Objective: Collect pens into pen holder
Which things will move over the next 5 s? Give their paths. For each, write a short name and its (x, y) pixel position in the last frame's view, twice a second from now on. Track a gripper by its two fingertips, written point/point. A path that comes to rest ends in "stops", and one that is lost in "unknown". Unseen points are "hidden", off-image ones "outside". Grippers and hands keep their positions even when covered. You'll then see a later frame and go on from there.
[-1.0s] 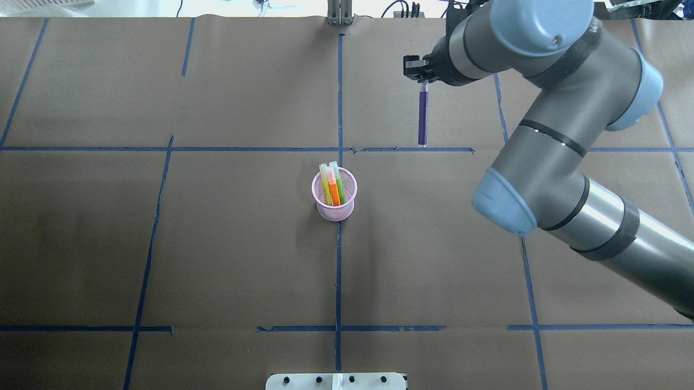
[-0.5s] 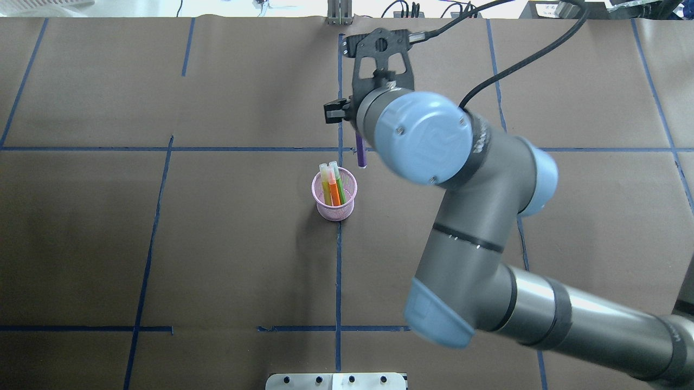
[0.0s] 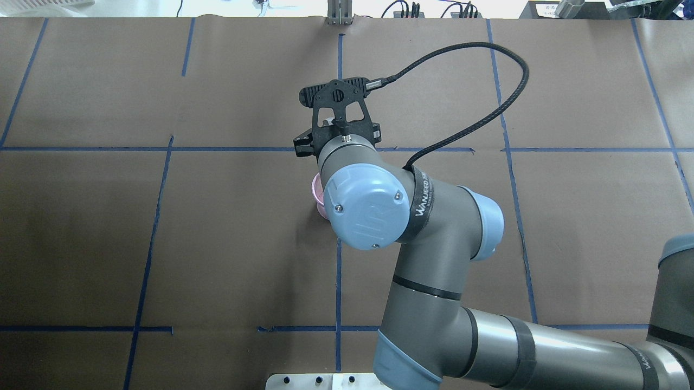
robot's right gripper: (327, 125)/(335, 124) (324, 135)/(332, 133) (316, 140)/(344, 134) (358, 130)/(401, 119) (478, 106)/(518, 94) (628, 100)/(666, 86) outside outside outside outside outside

